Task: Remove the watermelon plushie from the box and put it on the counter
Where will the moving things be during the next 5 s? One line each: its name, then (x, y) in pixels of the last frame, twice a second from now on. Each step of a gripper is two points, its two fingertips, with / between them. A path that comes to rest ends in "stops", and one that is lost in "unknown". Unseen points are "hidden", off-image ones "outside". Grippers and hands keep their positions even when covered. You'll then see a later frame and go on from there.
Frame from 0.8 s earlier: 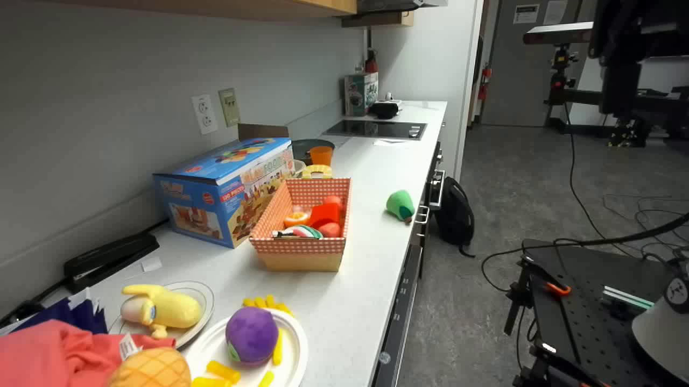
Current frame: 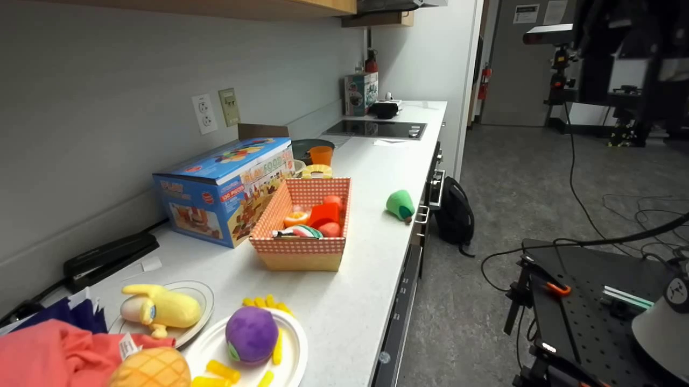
watermelon plushie: (303, 235) (303, 235) (303, 235) (303, 235) (303, 235) (303, 235) (303, 235) (304, 234) (307, 229) (311, 217) (307, 192)
orange plushie: hidden hidden hidden hidden hidden hidden hidden hidden hidden (285, 224) (280, 198)
black robot gripper: (587, 105)/(601, 99) (461, 101)/(478, 90) (372, 107)/(392, 94) (339, 130)/(363, 116) (306, 153)/(334, 138) (298, 195)/(323, 177) (290, 229)/(313, 210) (287, 236)/(306, 221) (292, 231)/(302, 222) (297, 220)/(301, 216) (291, 194)/(296, 190)

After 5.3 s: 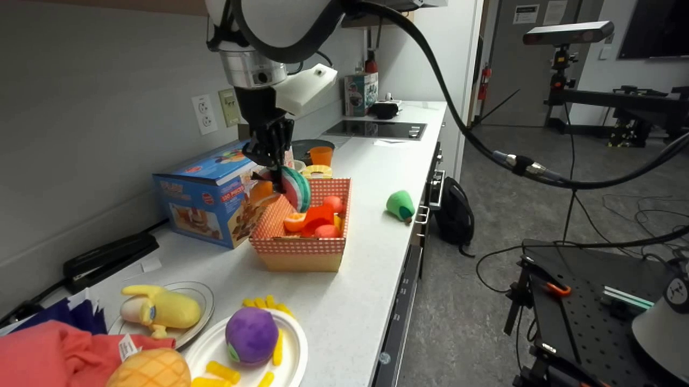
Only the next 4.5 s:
watermelon plushie: (294, 189) (263, 241) (259, 274) (257, 288) stops
orange plushie: (264, 193) (228, 247) (226, 285) (226, 302) stops
black robot gripper: (277, 191)/(282, 187) (243, 245)/(249, 239) (240, 280)/(246, 275) (238, 296)/(246, 279) (229, 282)/(244, 243) (239, 248)/(261, 210) (282, 205)/(304, 176) (296, 195)/(320, 168) stops

